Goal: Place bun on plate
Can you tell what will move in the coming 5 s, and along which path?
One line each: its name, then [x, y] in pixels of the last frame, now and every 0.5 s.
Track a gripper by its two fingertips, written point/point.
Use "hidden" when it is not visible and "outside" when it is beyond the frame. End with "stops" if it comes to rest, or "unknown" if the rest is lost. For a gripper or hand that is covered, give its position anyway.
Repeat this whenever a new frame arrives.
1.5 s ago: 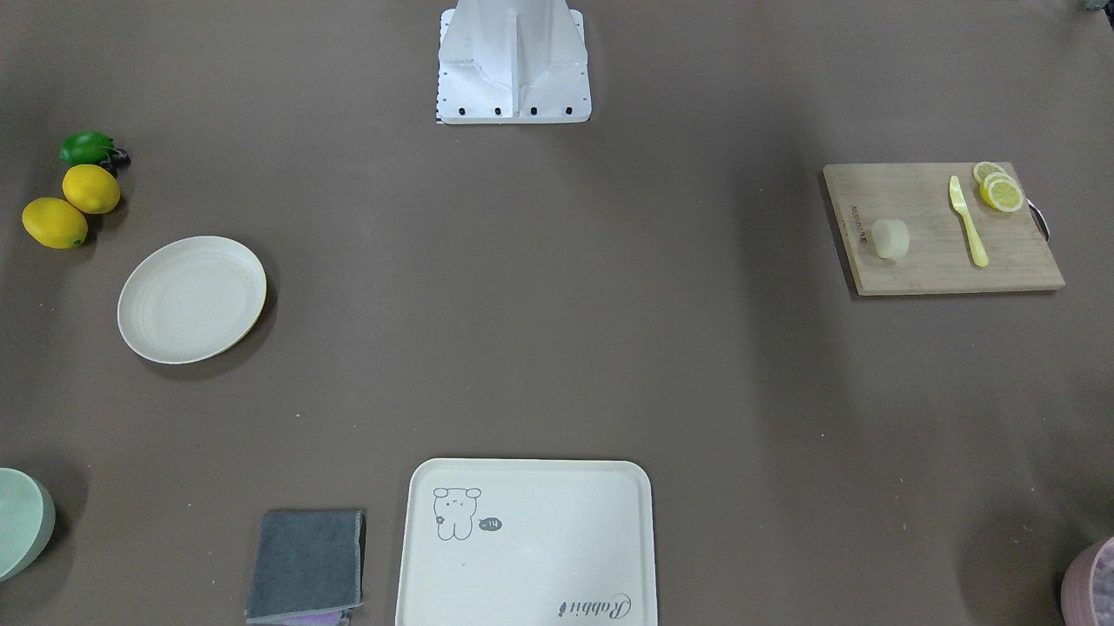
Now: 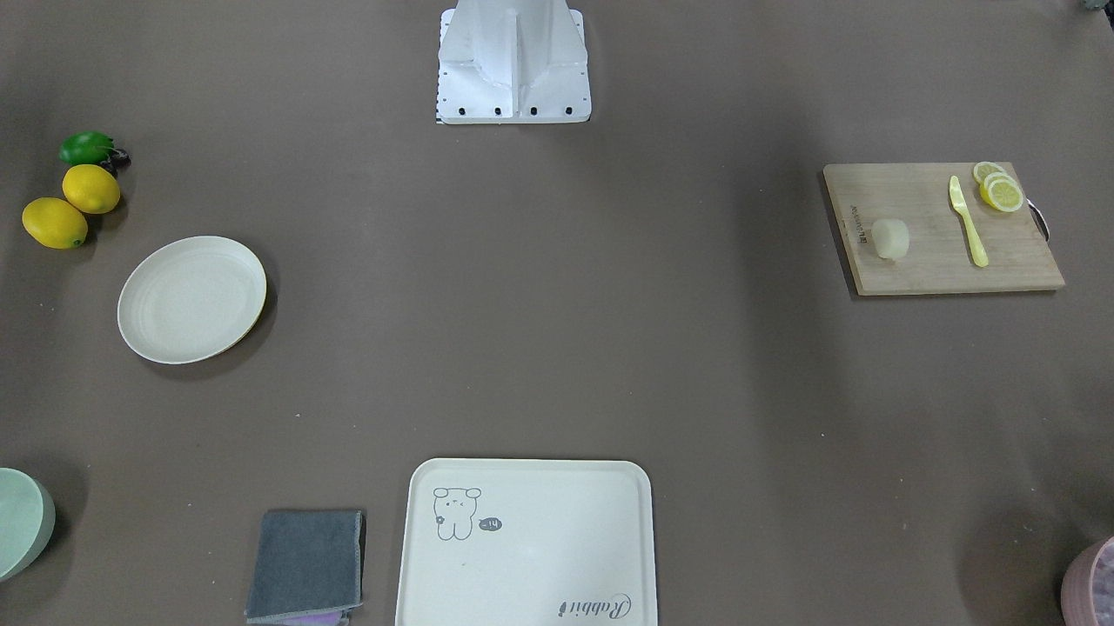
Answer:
round white plate: [191, 299] [191, 299] [191, 299] [191, 299] [191, 299] [191, 299] [191, 299] [191, 299] [192, 299] [200, 300] [222, 301]
robot's right gripper: outside outside outside outside outside outside outside [98, 322]/[34, 335] [151, 307]/[92, 322] [157, 309]/[123, 319] [141, 318]/[137, 319]

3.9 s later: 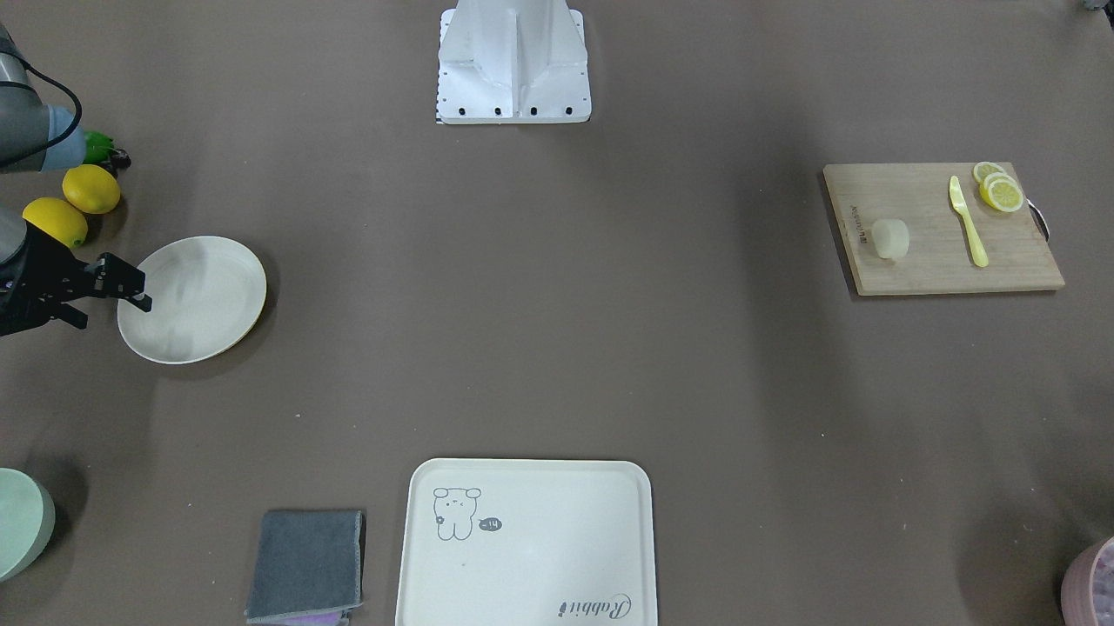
round white plate: [191, 299] [199, 300] [213, 301] [292, 299] [371, 297] [450, 288] [485, 283] [520, 278] [534, 278] stops
robot's left gripper: outside outside outside outside outside [1079, 250]/[1018, 244] [1025, 246]/[964, 243] [1003, 246]/[944, 242] [982, 243]/[923, 238] [956, 231]/[900, 227] [934, 228]/[880, 222]
robot's right gripper: [147, 308]/[87, 324] [160, 307]/[118, 319] [142, 317]/[138, 318] [163, 317]/[160, 318] [293, 309]/[291, 309] [399, 293]/[396, 294] [449, 278]/[447, 278] [468, 276]/[465, 277] [477, 284]/[464, 287] [486, 286]/[435, 294] [465, 298]/[405, 306]

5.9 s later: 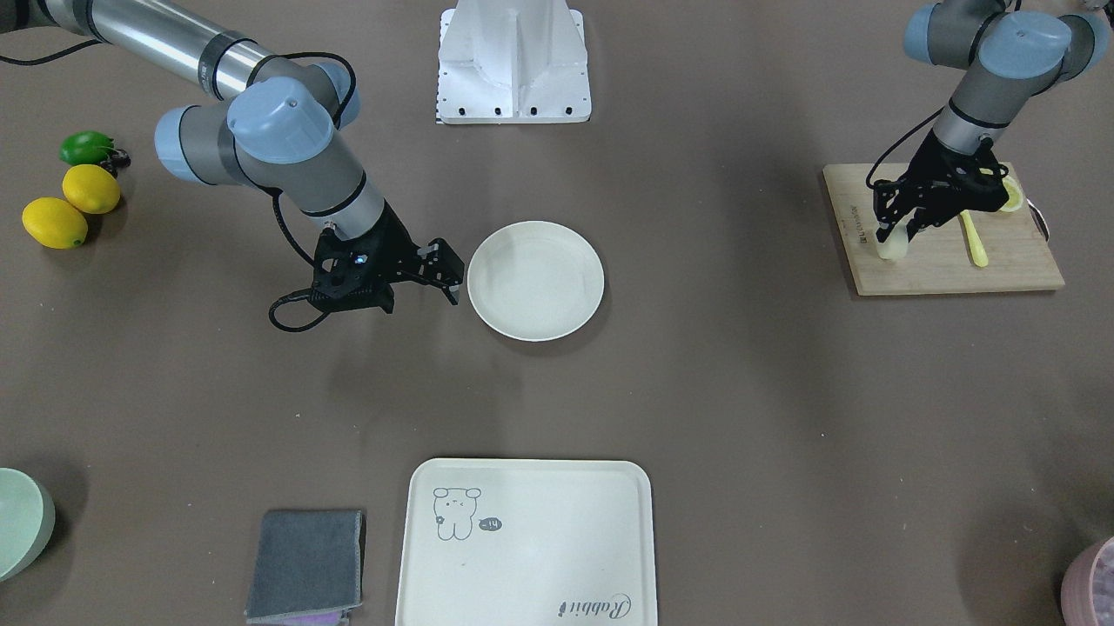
pale steamed bun: [889, 238] [881, 252] [861, 264] [730, 261] [613, 259] [566, 261] [555, 264] [543, 267] [533, 270] stops
robot's left gripper: [903, 240]/[881, 238] [893, 241]/[879, 239] [876, 267]/[861, 265] [760, 284]/[743, 284] [618, 254]/[601, 254] [576, 260]/[560, 261] [552, 263]/[536, 264] [552, 269]/[520, 270] [628, 286]/[566, 288] [774, 320]/[704, 322] [965, 320]/[890, 317]
robot's right gripper: [455, 302]/[395, 310] [441, 305]/[379, 312] [361, 299]/[296, 301] [242, 306]/[171, 307] [104, 307]/[27, 314] [63, 300]/outside [57, 299]/outside [53, 297]/outside [8, 298]/outside outside outside

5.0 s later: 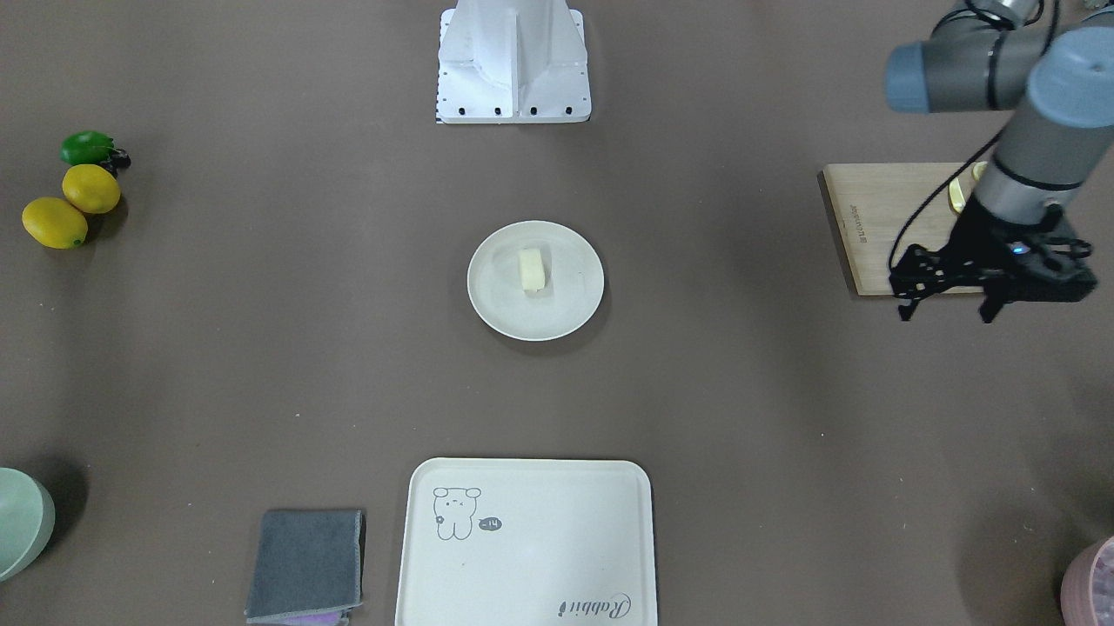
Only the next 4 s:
robot's left gripper: [981, 317]/[906, 315] outside outside outside outside stops

